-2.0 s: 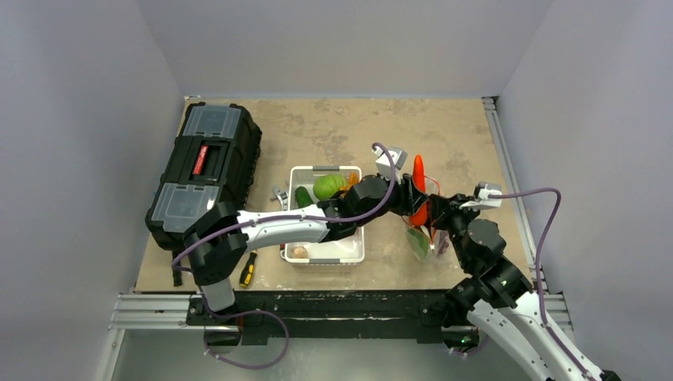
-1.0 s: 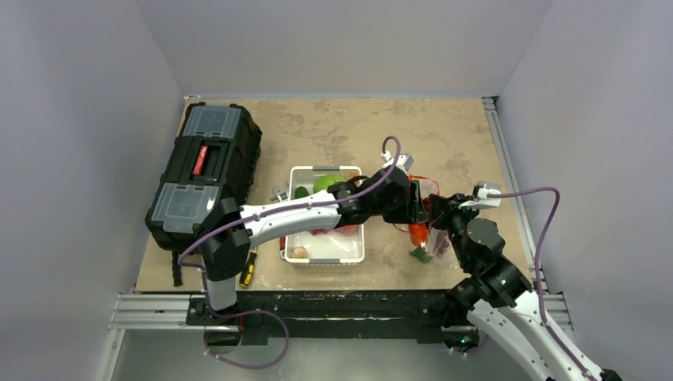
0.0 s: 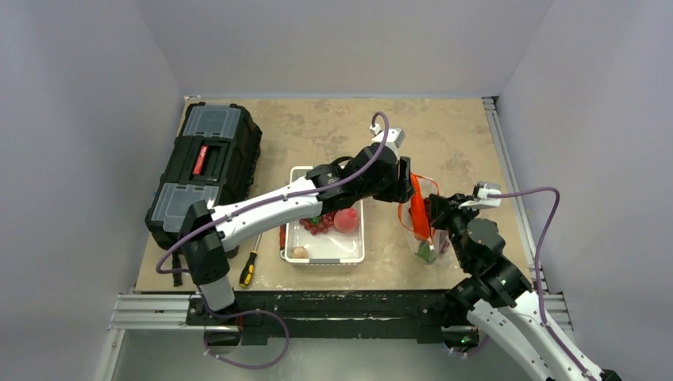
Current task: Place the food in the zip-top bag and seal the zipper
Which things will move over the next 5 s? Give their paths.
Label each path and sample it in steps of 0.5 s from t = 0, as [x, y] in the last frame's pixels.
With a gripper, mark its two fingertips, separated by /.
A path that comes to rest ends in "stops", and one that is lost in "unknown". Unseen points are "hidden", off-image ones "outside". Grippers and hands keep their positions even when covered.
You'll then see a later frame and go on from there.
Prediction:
orange carrot: [420, 214] [420, 217] [421, 221] [421, 225] [421, 226] [419, 220] [418, 215] [413, 217] [416, 219] [421, 228] [423, 211]
robot's left gripper: [395, 188]/[413, 191] [408, 188]/[421, 190] [423, 201]/[431, 202] [421, 210]/[436, 209] [398, 193]/[421, 196] [390, 207]/[403, 208] [414, 198]/[416, 198] [406, 195]/[407, 195] [417, 192]/[418, 193] [402, 202]/[403, 202] [410, 194]/[415, 194]

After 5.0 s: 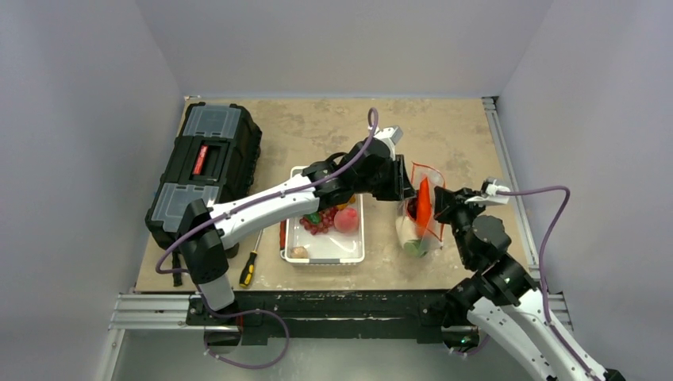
green cucumber: [307, 204] [307, 204] hidden [307, 204] [309, 204] [310, 201] [312, 193] [333, 188] [392, 202] [411, 212] [415, 207]
robot's left gripper: [408, 193]/[415, 194] [341, 190]/[371, 193] [301, 216]/[331, 214] [296, 218]/[322, 208] [309, 218]/[321, 213] [308, 212]/[320, 208] [308, 205]/[320, 200] [326, 204]/[338, 201] [384, 218]/[394, 220] [407, 229]/[417, 223] [413, 221]/[422, 212]

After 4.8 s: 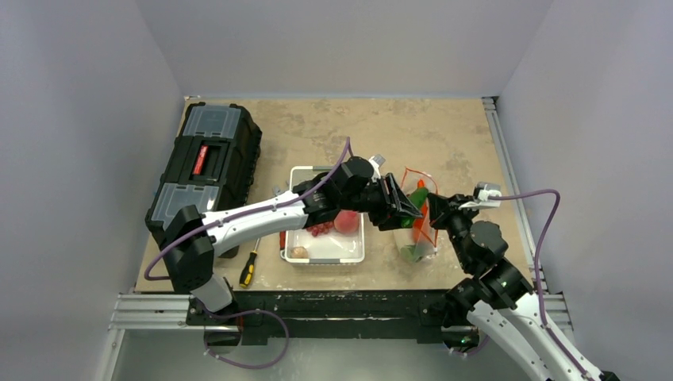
green cucumber: [414, 207] [415, 207] [409, 224] [406, 232] stops
bunch of red grapes: [319, 221] [319, 221] [319, 221] [319, 221] [319, 221] [319, 221] [319, 221] [318, 223] [313, 228] [314, 221] [366, 205]
robot's left gripper: [412, 224]/[421, 216] [414, 218]/[426, 207] [395, 218]/[416, 205] [383, 210]/[404, 206] [357, 206]/[384, 207] [308, 205]/[337, 217] [306, 212]/[330, 229] [311, 219]/[332, 233] [314, 226]/[321, 230] [311, 221]/[318, 225] [361, 208]/[366, 209]

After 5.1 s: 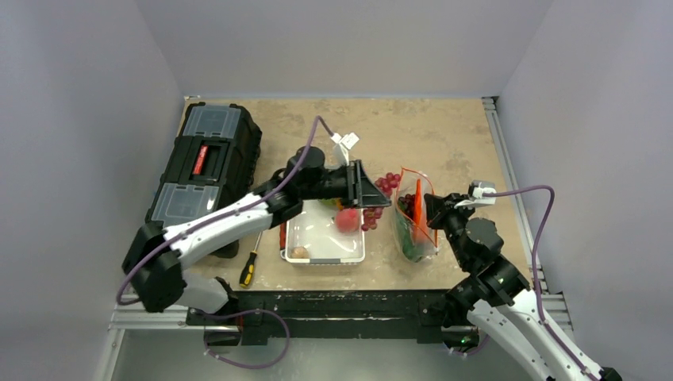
bunch of red grapes: [381, 200] [430, 203] [414, 211] [410, 216] stops
robot's left gripper: [386, 203]/[390, 203] [439, 203]/[442, 198] [421, 209]/[425, 202] [415, 210]/[419, 203] [415, 203]/[421, 195] [406, 207]/[419, 194] [375, 198]/[394, 194] [316, 214]/[345, 220] [323, 212]/[350, 213] [338, 213]/[360, 211] [333, 219]/[353, 217]

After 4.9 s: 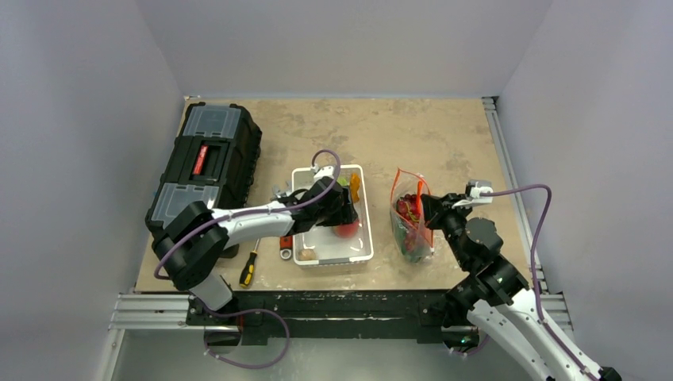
orange carrot: [420, 213] [420, 213] [420, 213] [420, 213] [420, 213] [420, 213] [420, 213] [420, 213] [420, 214] [406, 225] [403, 229]
clear zip-top bag with orange zipper: [412, 216] [412, 216] [412, 216] [412, 216] [411, 217] [411, 218] [410, 218] [411, 218] [411, 218] [399, 223] [399, 223]
green cucumber: [402, 233] [402, 233] [402, 233] [402, 233] [402, 233] [402, 233] [402, 234] [402, 234] [403, 236] [387, 238] [386, 238]
bunch of red grapes: [409, 216] [409, 216] [409, 216] [409, 216] [409, 218] [409, 221] [409, 224] [409, 224] [409, 225] [397, 233] [396, 235]
pink-red peach: [345, 225] [337, 221] [349, 209] [381, 200] [402, 199] [407, 200] [405, 220] [406, 221] [406, 222] [399, 225] [405, 229]
knobbly orange food piece: [352, 190] [348, 203] stops
robot's left gripper: [335, 217]/[355, 216] [326, 212]/[346, 212] [330, 196]/[350, 196] [369, 183]/[386, 187] [402, 186]/[419, 191] [402, 187]/[422, 189] [395, 190]/[422, 194] [382, 193]/[404, 199] [388, 208]/[399, 211] [400, 203]/[401, 204] [404, 203]/[405, 204]
robot's right gripper: [422, 194]/[423, 195] [422, 195]/[423, 195] [422, 195]/[423, 195] [422, 195]/[423, 195] [423, 194]/[424, 194] [424, 196]/[426, 196] [424, 195]/[426, 195] [424, 195]/[425, 195] [421, 196]/[422, 196] [402, 203]/[405, 203] [392, 213]/[418, 210]

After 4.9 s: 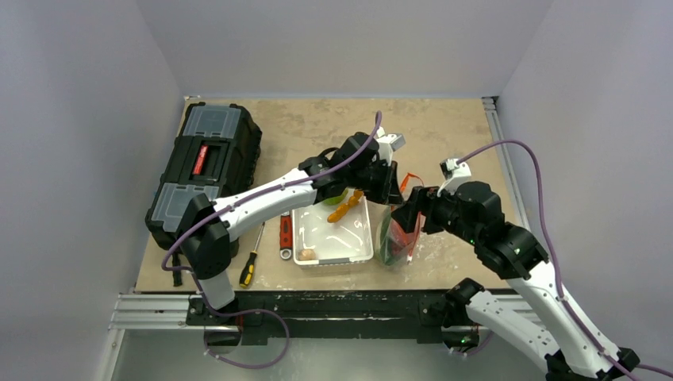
orange carrot: [403, 229] hidden hidden hidden hidden hidden hidden [415, 222] stops
green cucumber: [386, 238] [391, 238] [389, 230] [388, 224] [391, 215] [391, 214] [391, 214] hidden hidden hidden hidden
pink-red peach: [404, 228] [413, 236] [405, 233] [400, 229] [398, 220] [399, 218] [399, 219] [392, 219] [392, 221] [392, 225] [396, 227]
robot's left gripper: [403, 203]/[404, 203] [412, 201]/[413, 201] [409, 193]/[422, 196] [370, 182]/[389, 195] [383, 231]/[396, 252] [396, 219]/[408, 235] [400, 225]/[402, 227] [391, 228]/[393, 230] [388, 226]/[390, 229] [391, 232]/[393, 235] [397, 232]/[400, 234]
robot's right gripper: [392, 213]/[418, 209] [399, 215]/[422, 215] [411, 211]/[413, 211] [412, 207]/[413, 207] [409, 200]/[410, 200] [410, 199]/[412, 199] [410, 198]/[415, 199] [398, 199]/[431, 197] [396, 192]/[429, 201] [397, 187]/[428, 191] [395, 202]/[421, 206]

